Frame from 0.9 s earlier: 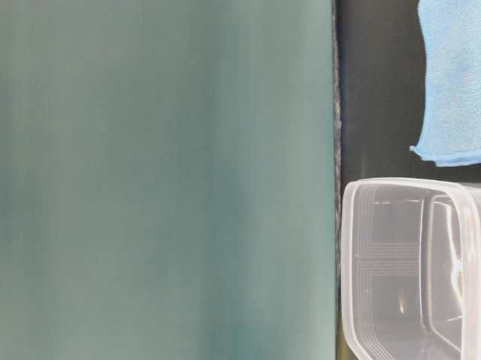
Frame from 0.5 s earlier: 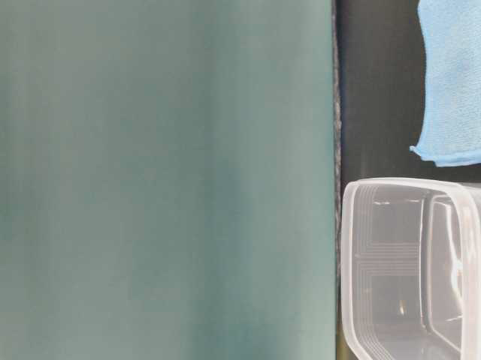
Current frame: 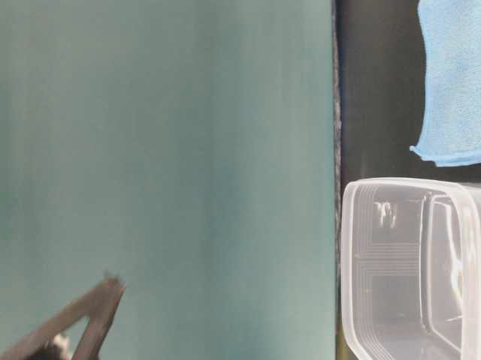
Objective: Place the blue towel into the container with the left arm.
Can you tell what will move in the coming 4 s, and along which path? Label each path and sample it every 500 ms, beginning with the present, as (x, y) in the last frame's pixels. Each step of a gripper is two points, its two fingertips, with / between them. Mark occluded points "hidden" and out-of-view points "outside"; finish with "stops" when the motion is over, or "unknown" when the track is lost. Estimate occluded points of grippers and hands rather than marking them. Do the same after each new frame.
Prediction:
blue towel: (452, 83) (452, 83) (452, 83) (448, 83) (426, 83) (279, 108) (268, 203) (336, 269) (408, 275)
black robot gripper: (123, 285)/(115, 277) (202, 142)/(194, 127) (357, 95)/(354, 67) (470, 57)/(470, 21) (422, 50)/(421, 32) (251, 89)/(249, 83) (238, 204)/(234, 197) (299, 278)/(289, 267) (350, 284)/(323, 268)

